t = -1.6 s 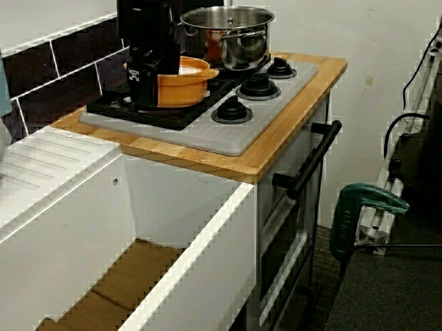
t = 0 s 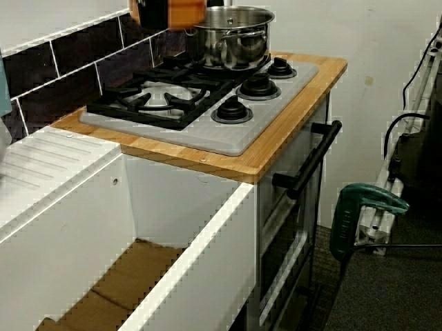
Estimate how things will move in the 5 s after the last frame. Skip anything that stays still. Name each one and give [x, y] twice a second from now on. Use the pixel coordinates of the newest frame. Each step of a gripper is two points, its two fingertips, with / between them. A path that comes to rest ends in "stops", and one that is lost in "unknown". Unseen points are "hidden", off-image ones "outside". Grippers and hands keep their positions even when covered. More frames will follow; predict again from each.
orange pot: [168, 7] [189, 5] [209, 4] [224, 3] [218, 2] [211, 1] stops

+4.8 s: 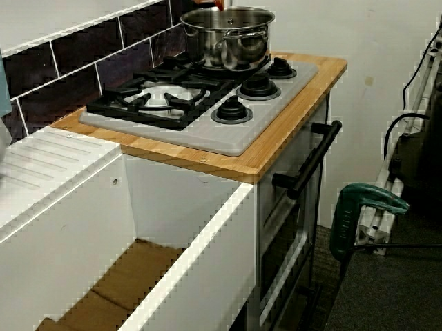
orange pot: [209, 0] [211, 0] [213, 0] hidden hidden hidden hidden hidden hidden hidden [161, 0]

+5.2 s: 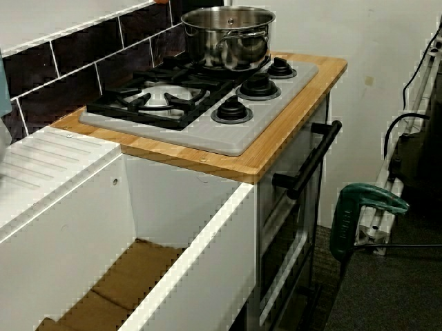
orange pot: [161, 0] [159, 1] [157, 1] [152, 3] [155, 17] [161, 32] [167, 47] [175, 60] [175, 67] [173, 72] [173, 72]
black robot gripper: outside outside [127, 6]/[136, 3] [124, 14]/[133, 10] [130, 32]/[138, 28] [138, 52]/[145, 47] [146, 69]/[153, 63] [155, 83]/[162, 77] [157, 90]/[164, 83] [156, 90]/[165, 82] [149, 69]/[164, 59]

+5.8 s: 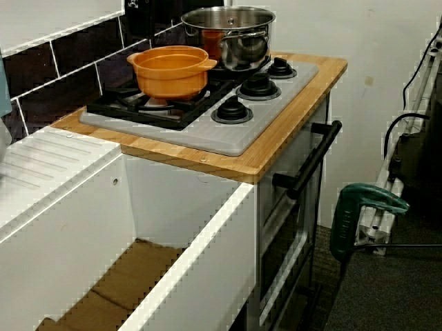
black robot gripper: [139, 36]/[163, 23] outside outside outside [220, 15]/[241, 5] [213, 21]/[233, 13] [207, 26]/[225, 21] [209, 38]/[227, 31] [212, 50]/[230, 41] [211, 54]/[228, 44] [206, 52]/[223, 43]

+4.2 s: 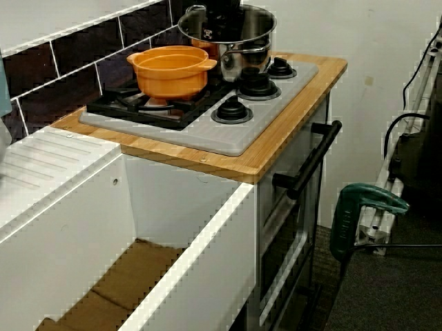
black robot gripper: [213, 55]/[231, 45] [209, 53]/[226, 44] [207, 53]/[224, 44] [211, 56]/[227, 47] [215, 59]/[229, 49] [214, 55]/[228, 46] [212, 47]/[224, 39] [209, 38]/[220, 32] [207, 27]/[217, 23] [205, 16]/[213, 14] outside

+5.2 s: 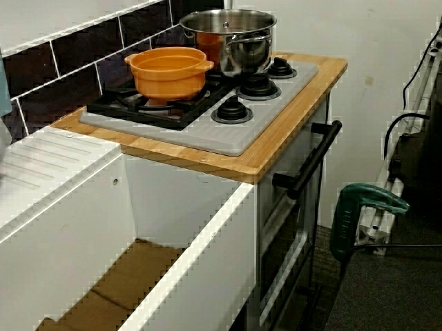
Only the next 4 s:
orange pot: [169, 74] [169, 74] [169, 74] [169, 74] [169, 74] [170, 75] [173, 68] [175, 40] [176, 13]
black robot gripper: outside outside outside outside [149, 86]/[167, 72] [153, 95]/[164, 85] [155, 87]/[162, 80] [157, 54]/[163, 48] [158, 20]/[165, 15]

